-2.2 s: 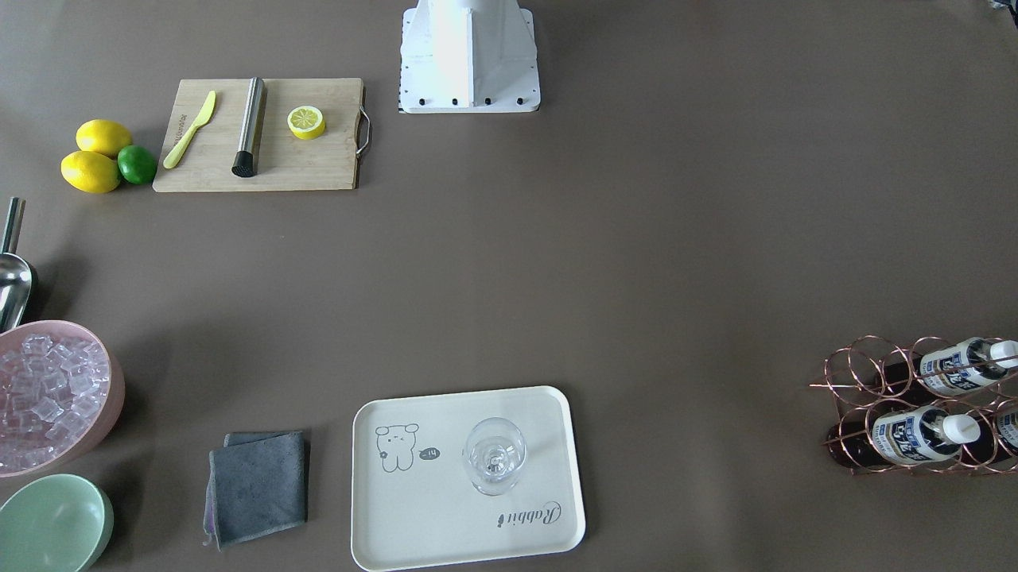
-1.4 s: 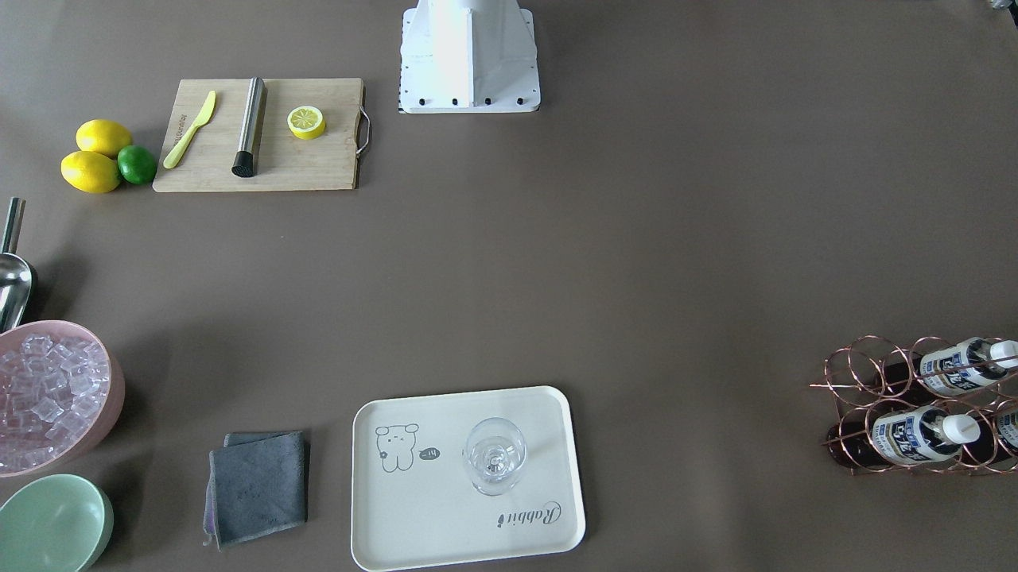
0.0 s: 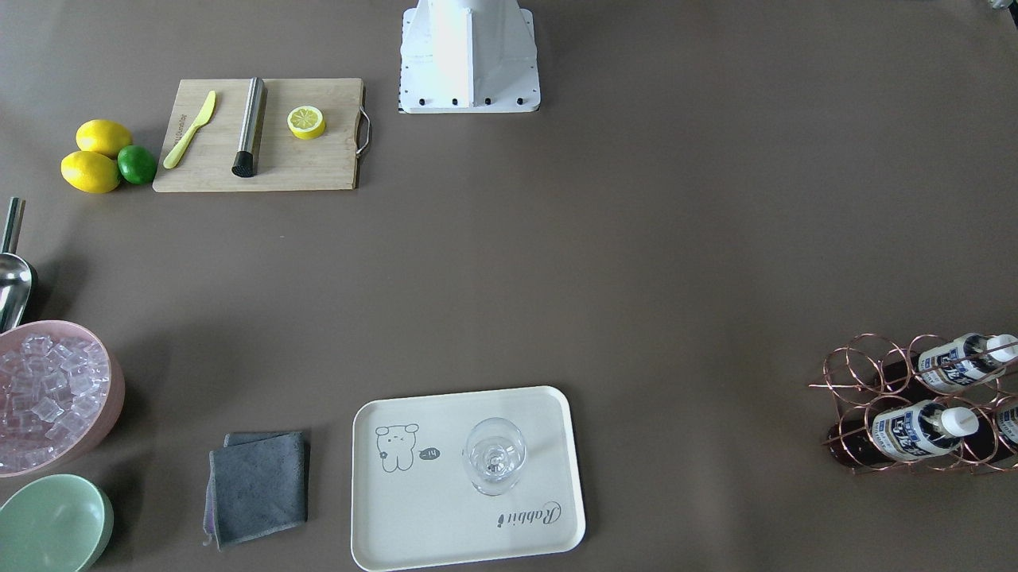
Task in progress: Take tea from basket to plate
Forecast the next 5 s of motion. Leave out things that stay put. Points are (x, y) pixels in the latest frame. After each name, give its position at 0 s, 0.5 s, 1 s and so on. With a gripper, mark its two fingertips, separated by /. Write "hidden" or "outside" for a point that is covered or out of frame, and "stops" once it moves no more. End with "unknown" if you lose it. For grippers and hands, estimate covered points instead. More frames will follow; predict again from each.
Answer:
copper wire basket: (934, 402) (920, 363) (867, 334) (796, 308) (681, 293) (598, 269) (523, 242) (495, 227) (482, 215) (476, 214) (482, 227)
tea bottle with white cap: (900, 434) (880, 398) (819, 369) (742, 342) (620, 320) (535, 294) (460, 267) (432, 254) (422, 244) (417, 244) (420, 255)
tea bottle with white cap: (950, 365) (937, 333) (881, 304) (806, 277) (692, 259) (607, 234) (530, 208) (499, 194) (485, 183) (478, 182) (482, 195)
tea bottle with white cap: (1005, 429) (997, 396) (945, 370) (876, 348) (757, 331) (671, 303) (592, 272) (563, 253) (550, 239) (544, 236) (547, 247)
robot's left gripper: outside outside outside (920, 289)/(913, 270) (756, 242)/(751, 224) (598, 200)/(596, 184) (506, 163)/(504, 148) (481, 151)/(480, 136) (479, 151)/(477, 136) (483, 159)/(480, 144) (485, 160)/(483, 145)
robot's right gripper: outside outside outside outside outside outside outside (155, 218)/(83, 257) (272, 207)/(210, 256) (314, 200)/(259, 257) (374, 195)/(324, 249)

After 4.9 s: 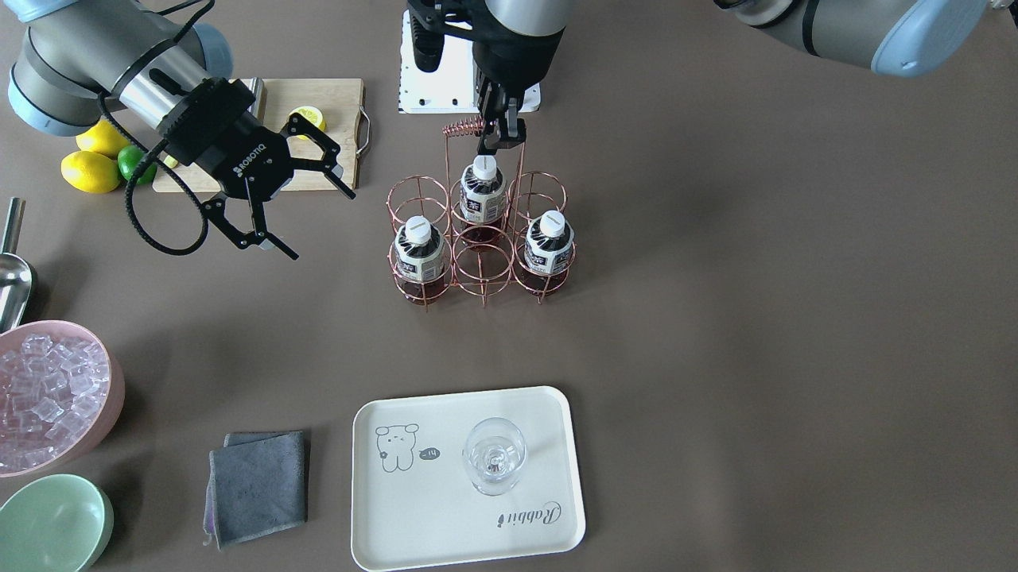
tea bottle with white cap: (420, 256) (420, 253) (420, 250) (420, 248) (419, 249) (419, 249) (423, 241) (424, 233) (412, 222) (395, 217) (344, 248)
robot's right gripper: (368, 197)/(318, 251) (411, 182)/(363, 233) (426, 182)/(380, 231) (440, 212)/(392, 260) (436, 228)/(400, 263) (435, 228)/(406, 257) (437, 227)/(418, 246) (442, 206)/(424, 224) (435, 185)/(416, 204) (407, 187)/(386, 206) (377, 176)/(352, 198)

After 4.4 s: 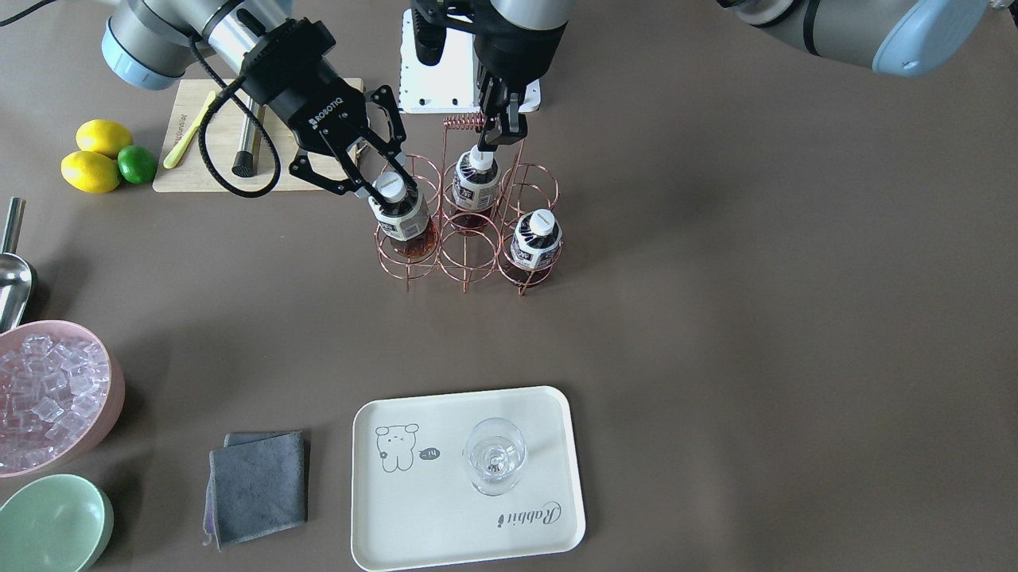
copper wire basket: (468, 216) (467, 218) (467, 220) (466, 222) (468, 222) (473, 222) (541, 247) (609, 272) (700, 297) (792, 321) (868, 348)
tea bottle with white cap: (402, 213) (351, 244) (300, 275) (248, 306) (278, 391) (318, 478) (353, 469) (389, 459) (394, 455) (398, 451) (401, 448)
tea bottle with white cap: (474, 183) (473, 185) (472, 187) (471, 189) (472, 188) (476, 187) (547, 210) (618, 233) (710, 258) (803, 284) (881, 312)
tea bottle with white cap: (534, 245) (535, 245) (535, 246) (536, 246) (537, 246) (542, 246) (620, 269) (697, 292) (792, 321) (887, 351) (958, 381)
robot's left gripper: (485, 157)/(483, 142) (485, 156)/(482, 141) (485, 154)/(482, 139) (488, 152)/(486, 137) (489, 152)/(487, 137) (495, 150)/(493, 135) (553, 158)/(549, 142) (681, 201)/(674, 185) (840, 254)/(831, 235) (994, 292)/(983, 272) outside
robot's right gripper: (412, 188)/(391, 207) (382, 177)/(358, 199) (306, 211)/(277, 234) (234, 301)/(200, 325) (232, 440)/(194, 467) (310, 471)/(276, 496) (370, 457)/(340, 478) (392, 451)/(365, 469) (401, 445)/(375, 462) (416, 428)/(359, 466) (429, 411)/(359, 457)

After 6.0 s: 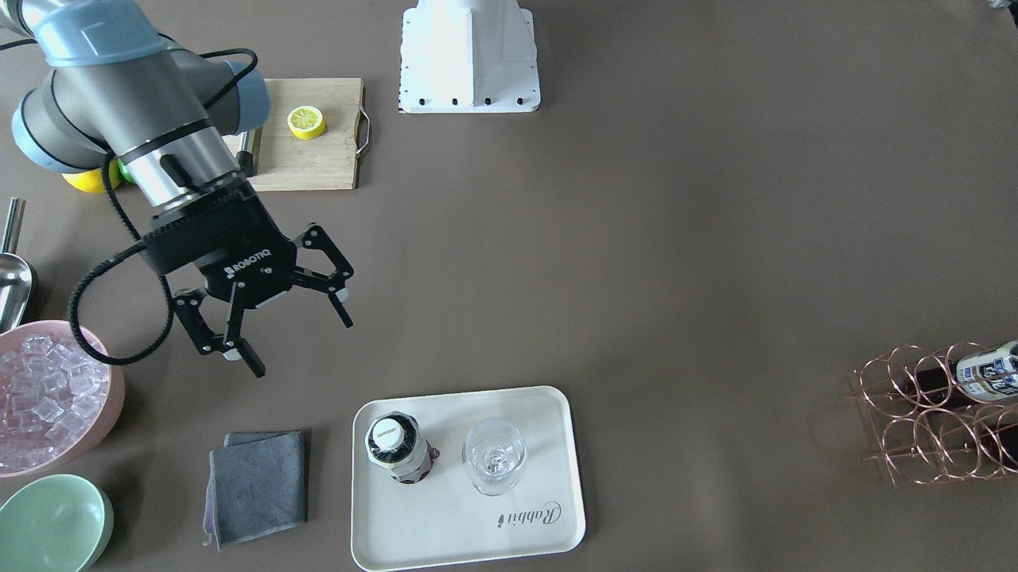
tea bottle with white cap: (981, 375) (981, 374) (979, 373) (977, 373) (974, 373) (968, 369) (962, 364) stops
robot's right gripper: (341, 325)/(262, 370) (142, 296)/(55, 313) (23, 248)/outside outside outside outside outside outside outside outside outside

